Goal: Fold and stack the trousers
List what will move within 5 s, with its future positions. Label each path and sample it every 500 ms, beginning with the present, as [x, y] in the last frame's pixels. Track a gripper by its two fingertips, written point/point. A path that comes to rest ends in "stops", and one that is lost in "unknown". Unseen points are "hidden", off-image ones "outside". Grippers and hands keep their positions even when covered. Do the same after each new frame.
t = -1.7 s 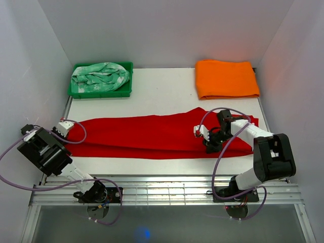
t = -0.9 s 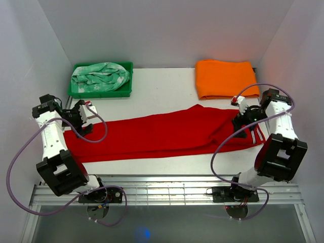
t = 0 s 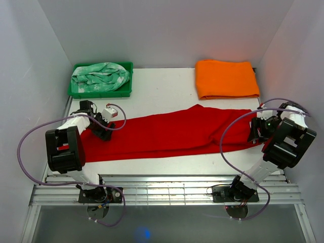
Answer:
robot's left gripper: [102, 132]/[110, 139] [100, 131]/[108, 137] [99, 129]/[107, 134] [103, 121]/[109, 130] [113, 144]/[115, 152] [112, 139]/[113, 148] [112, 142]/[113, 148] [112, 144]/[112, 144] [110, 136]/[110, 136] [112, 158]/[112, 158] [112, 152]/[112, 152]
robot's right gripper: [248, 141]/[258, 142] [254, 140]/[254, 140] [261, 135]/[261, 135] [259, 134]/[268, 131] [209, 142]/[210, 135] [195, 147]/[195, 140] [195, 149]/[195, 142] [197, 144]/[197, 144] [198, 134]/[198, 134] [199, 149]/[199, 149] [197, 144]/[197, 144]

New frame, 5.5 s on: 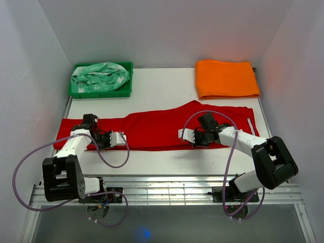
red trousers: [167, 129] [171, 130] [182, 131] [174, 129] [168, 128] stops
robot's left gripper: [110, 147]/[110, 147] [106, 137]/[109, 150] [91, 129]/[100, 137] [82, 130]/[88, 132] [104, 109]/[112, 118] [176, 126]/[178, 135] [200, 139]/[202, 146] [200, 139]/[202, 146] [195, 136]/[198, 144] [190, 141]/[190, 141] [185, 150]/[185, 151]
robot's right gripper: [197, 143]/[197, 143] [200, 143]/[200, 143] [213, 148]/[216, 137] [212, 133]/[217, 122] [218, 142]/[221, 137] [222, 146]/[226, 143] [250, 139]/[258, 138] [251, 141]/[258, 142] [255, 136]/[256, 136] [258, 135]/[258, 135] [252, 147]/[256, 146]

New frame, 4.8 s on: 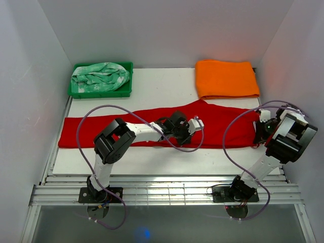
red trousers: [169, 127] [169, 132] [167, 132] [167, 132] [166, 134] [166, 134] [166, 134] [167, 134] [167, 134] [166, 135] [170, 135]
robot's left gripper: [189, 143]/[189, 143] [178, 150]/[181, 157] [194, 93]/[201, 97] [190, 115]/[196, 115] [186, 118]/[189, 128] [191, 139]/[191, 149] [196, 142]/[195, 150] [196, 150]/[196, 150] [196, 150]/[196, 150] [192, 151]/[193, 157] [120, 114]/[127, 116]
robot's right gripper: [255, 143]/[256, 143] [252, 145]/[263, 142] [236, 122]/[243, 119] [208, 124]/[212, 121] [208, 88]/[215, 85] [193, 102]/[199, 99] [196, 114]/[203, 109] [201, 107]/[207, 100] [200, 96]/[207, 88] [235, 111]/[242, 108] [237, 136]/[244, 135]

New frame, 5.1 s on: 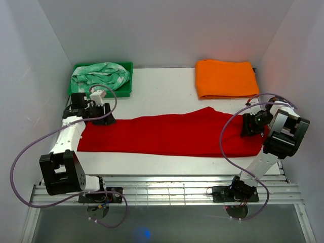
red trousers: [174, 135] [182, 135] [182, 135] [182, 135] [182, 135] [181, 135] [173, 133] [185, 132] [191, 133] [196, 134] [198, 134]
robot's left gripper: [108, 121]/[116, 121] [75, 136]/[84, 132] [70, 141]/[78, 138] [72, 139]/[77, 137] [76, 137]/[79, 137] [78, 136]/[78, 136] [66, 124]/[66, 124] [109, 106]/[109, 106] [155, 113]/[155, 113] [172, 124]/[172, 124] [180, 128]/[180, 128]
robot's right gripper: [241, 136]/[248, 136] [246, 136]/[258, 134] [251, 124]/[265, 122] [253, 126]/[267, 124] [254, 127]/[268, 125] [254, 127]/[268, 125] [252, 129]/[265, 126] [253, 130]/[265, 128] [258, 134]/[271, 133] [258, 136]/[271, 135] [258, 137]/[271, 136]

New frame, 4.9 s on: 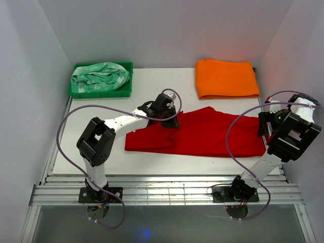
red trousers: [198, 134] [198, 134] [198, 134] [198, 134] [197, 133] [188, 129] [182, 128] stops
robot's left gripper: [179, 127]/[179, 127] [182, 130]/[183, 130] [178, 124]/[189, 124] [123, 114]/[134, 111] [119, 137]/[125, 134] [125, 137]/[126, 136] [112, 134]/[117, 132] [103, 134]/[112, 131] [105, 132]/[113, 129] [106, 125]/[113, 123] [105, 125]/[113, 123]
robot's right gripper: [258, 136]/[271, 135] [258, 137]/[270, 136] [258, 136]/[270, 135] [259, 140]/[273, 139] [255, 144]/[266, 143] [246, 142]/[252, 141] [244, 105]/[253, 103] [180, 113]/[188, 111] [167, 121]/[175, 122] [166, 126]/[170, 126] [167, 127]/[167, 127]

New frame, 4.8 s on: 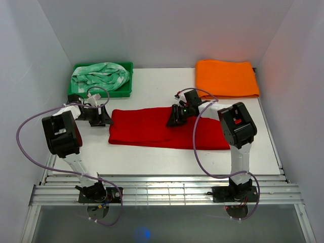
red trousers: [180, 128] [180, 128] [181, 128] [181, 128] [181, 128] [181, 128] [181, 128] [181, 129] [181, 129] [181, 129] [167, 125]
robot's left gripper: [105, 125]/[113, 123] [105, 125]/[113, 123] [107, 128]/[115, 126] [102, 119]/[103, 118] [120, 118]/[121, 117] [116, 121]/[118, 119] [119, 142]/[120, 139] [102, 130]/[107, 127] [109, 133]/[113, 130] [114, 132]/[114, 132] [100, 123]/[100, 123]
robot's right gripper: [166, 126]/[168, 126] [167, 126]/[167, 126] [172, 128]/[172, 128] [173, 129]/[173, 129] [173, 130]/[173, 130] [173, 130]/[173, 130] [173, 130]/[173, 130] [173, 130]/[173, 130] [173, 130]/[173, 130] [173, 130]/[173, 130] [183, 119]/[193, 118]

